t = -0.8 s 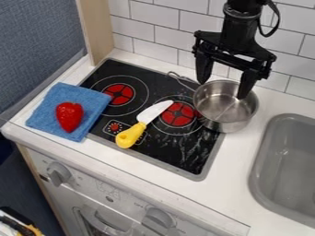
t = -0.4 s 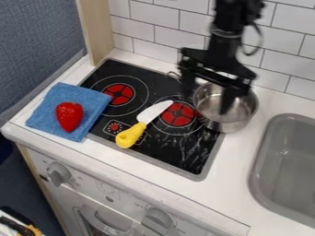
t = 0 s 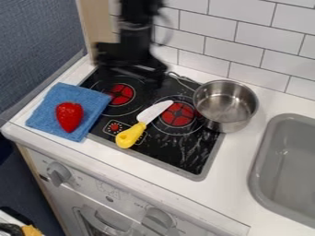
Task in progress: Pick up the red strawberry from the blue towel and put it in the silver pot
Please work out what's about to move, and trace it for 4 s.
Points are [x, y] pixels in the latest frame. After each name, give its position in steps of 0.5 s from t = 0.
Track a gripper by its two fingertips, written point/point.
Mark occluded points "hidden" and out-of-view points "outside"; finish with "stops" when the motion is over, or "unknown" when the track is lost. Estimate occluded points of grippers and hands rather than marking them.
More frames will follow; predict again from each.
red strawberry: [69, 116] [69, 116] [72, 114] [80, 108] [88, 103] [113, 95] [207, 79] [219, 91] [231, 103]
black robot gripper: [106, 88]/[147, 102] [56, 102]/[94, 110] [32, 109]/[68, 113] [49, 104]/[83, 109] [66, 98]/[98, 104] [98, 90]/[129, 97] [191, 72]/[223, 83] [192, 75]/[227, 86] [193, 77]/[232, 89]

